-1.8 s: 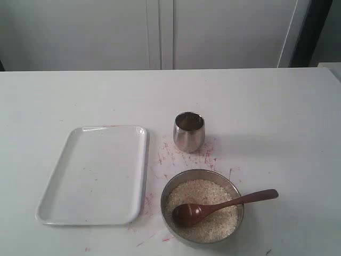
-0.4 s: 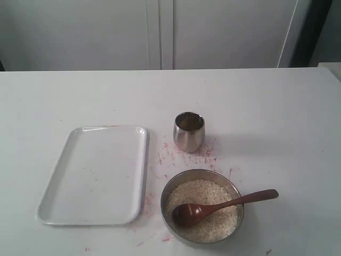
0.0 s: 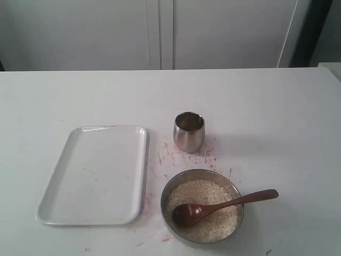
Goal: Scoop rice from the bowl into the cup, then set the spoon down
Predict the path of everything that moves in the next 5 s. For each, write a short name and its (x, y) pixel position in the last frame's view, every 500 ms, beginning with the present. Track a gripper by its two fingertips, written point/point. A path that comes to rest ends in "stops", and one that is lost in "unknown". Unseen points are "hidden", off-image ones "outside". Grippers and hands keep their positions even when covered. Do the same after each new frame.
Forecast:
robot's right gripper: outside outside outside outside outside outside outside (264, 21)/(264, 21) (280, 112)/(280, 112) (283, 177)/(283, 177) (272, 209)/(264, 185)

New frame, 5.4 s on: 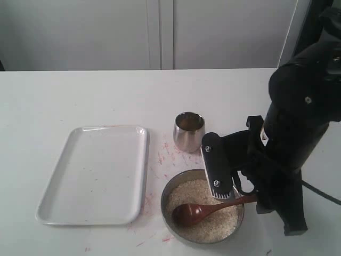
brown wooden spoon: (221, 207) (221, 207) (221, 207) (221, 207) (221, 207) (221, 207) (221, 207) (222, 206) (222, 205) (224, 204) (242, 185)
robot's right gripper: (264, 215)/(253, 182) (256, 218)/(245, 186) (254, 221)/(244, 192) (255, 218)/(246, 192) (257, 216)/(248, 190) (257, 216)/(248, 190) (255, 217)/(247, 192) (254, 215)/(248, 194) (253, 210)/(249, 199) (255, 207)/(252, 197) (272, 188)/(268, 176)

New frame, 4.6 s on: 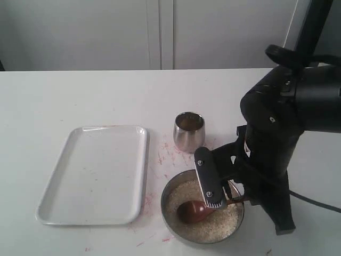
brown wooden spoon: (225, 204) (246, 180) (240, 164) hidden hidden hidden hidden (223, 196) (216, 197) (214, 197) (220, 195)
robot's right gripper: (257, 206)/(253, 195) (283, 182)/(278, 170) (283, 162)/(279, 150) (279, 167)/(274, 156) (277, 174)/(271, 163) (277, 183)/(271, 171) (277, 193)/(271, 181) (264, 199)/(259, 188) (254, 205)/(249, 193) (254, 205)/(249, 193) (253, 211)/(250, 199)

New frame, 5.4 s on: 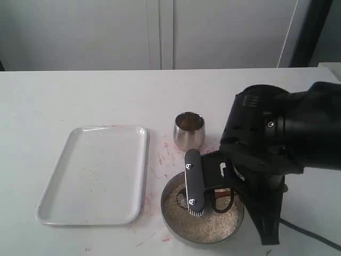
brown wooden spoon: (225, 194) (222, 178) (222, 152) (225, 137) (224, 124) (220, 110) (221, 103) (225, 104) (226, 103) (222, 102) (217, 100)
robot's right gripper: (260, 202)/(258, 191) (251, 189)/(250, 177) (246, 165)/(248, 155) (246, 153)/(250, 144) (244, 137)/(248, 129) (239, 120)/(243, 113) (233, 110)/(234, 101) (246, 110)/(246, 102) (250, 105)/(249, 97) (242, 105)/(240, 97) (240, 103)/(238, 94)

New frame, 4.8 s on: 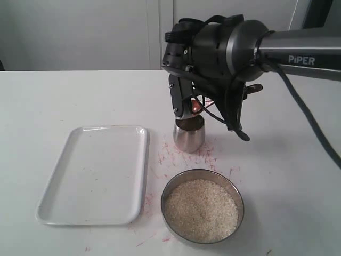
brown wooden spoon: (220, 99) (217, 100) (222, 105) (226, 108) (225, 105) (224, 102) (222, 101) (220, 99) stops
robot's right gripper: (242, 102)/(240, 94) (238, 103)/(237, 94) (240, 107)/(239, 98) (253, 116)/(251, 107) (254, 110)/(253, 101) (248, 106)/(246, 97) (249, 98)/(247, 89) (247, 98)/(245, 89) (246, 102)/(244, 93) stops

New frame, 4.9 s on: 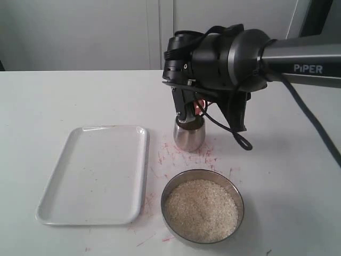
brown wooden spoon: (220, 98) (218, 92) (212, 85) (134, 64) (114, 70) (87, 107) (88, 134) (97, 156) (102, 170) (103, 173) (103, 174)
robot's right gripper: (246, 100)/(244, 91) (246, 102)/(244, 93) (235, 97)/(239, 88) (149, 97)/(159, 93) (112, 91)/(123, 94) (75, 132)/(87, 135) (82, 161)/(93, 162) (96, 177)/(107, 178) (96, 184)/(106, 185) (96, 186)/(106, 187) (98, 190)/(107, 191)

